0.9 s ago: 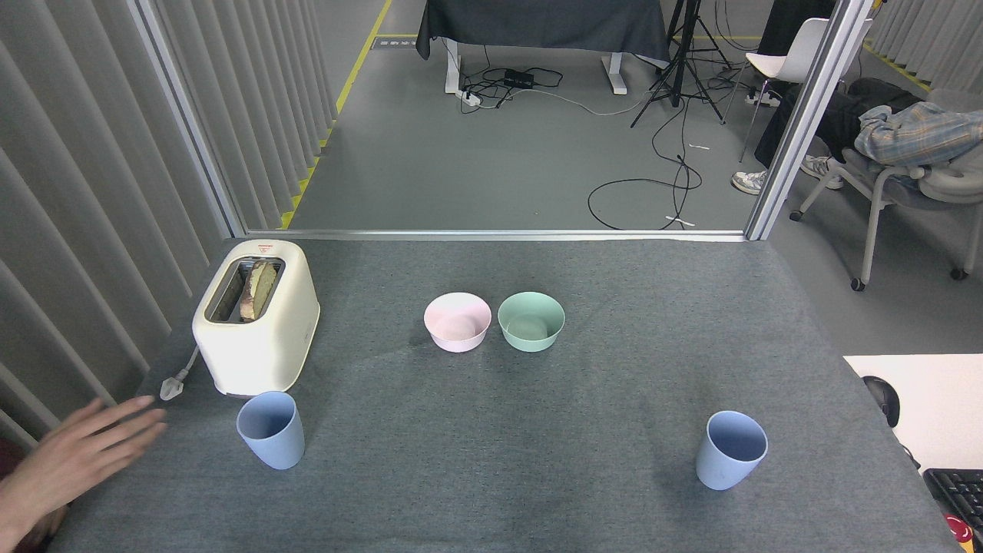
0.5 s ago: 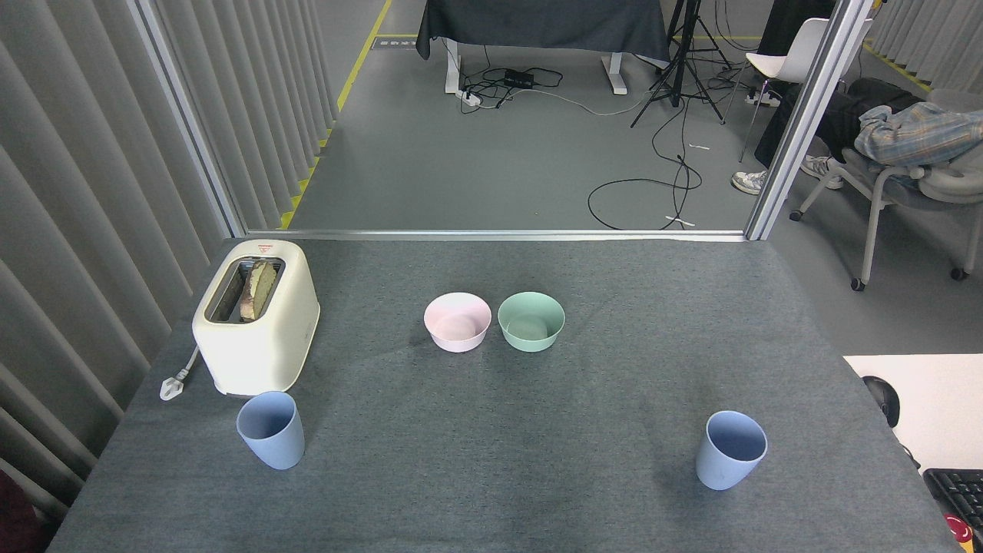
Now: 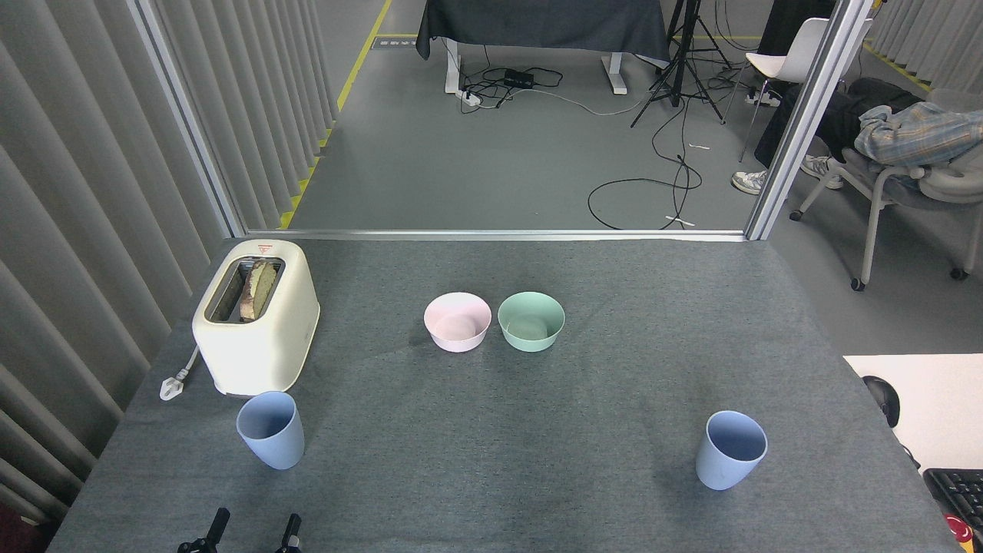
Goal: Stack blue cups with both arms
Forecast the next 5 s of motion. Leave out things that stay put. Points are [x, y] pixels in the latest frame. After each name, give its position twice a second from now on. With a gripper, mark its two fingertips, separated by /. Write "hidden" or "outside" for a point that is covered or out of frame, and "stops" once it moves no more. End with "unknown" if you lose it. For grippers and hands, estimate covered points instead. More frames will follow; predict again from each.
blue cup: [272, 430] [272, 430] [274, 429] [297, 429] [375, 448] [498, 510] stops
robot's left gripper: [230, 513]/[295, 518] [243, 472]/[303, 475] [248, 439]/[306, 439] [292, 418]/[322, 420] [372, 434]/[401, 446] [498, 486]/[527, 517] [495, 495]/[542, 547] [468, 506]/outside [375, 498]/[426, 534] [179, 465]/[245, 462] [163, 487]/[231, 481]

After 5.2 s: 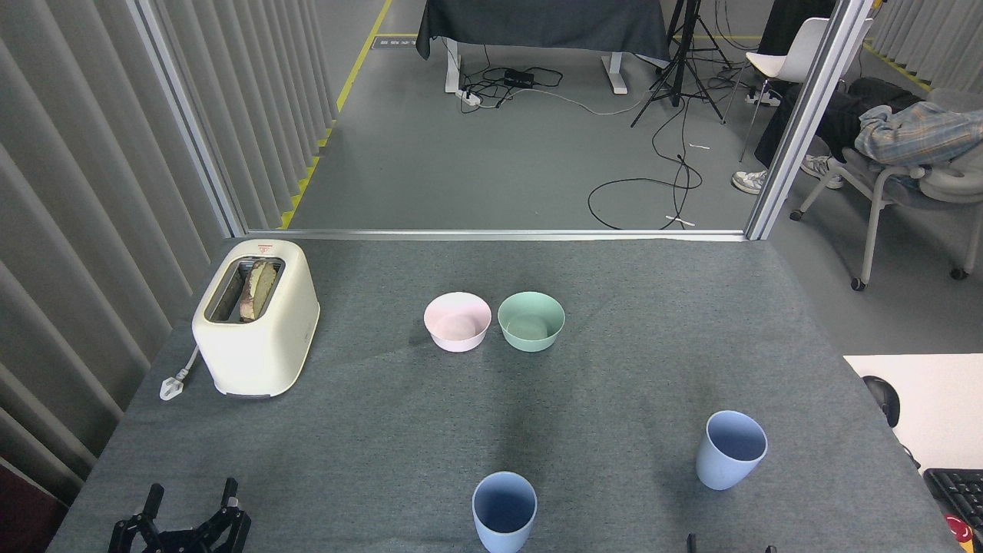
blue cup: [731, 450] [731, 450] [726, 441] [713, 436] [638, 439] [519, 453] [510, 484] [520, 473] [512, 468] [506, 480] [504, 490]
robot's right gripper: [768, 542]/[694, 532] [785, 479]/[717, 470] [770, 441]/[705, 433] [724, 414]/[689, 411] [696, 391]/[668, 392] [505, 418]/[475, 434] [516, 449]/[486, 462] [522, 441]/[493, 453] [514, 435]/[484, 448] [534, 438]/[466, 469] [569, 409]/[499, 432]

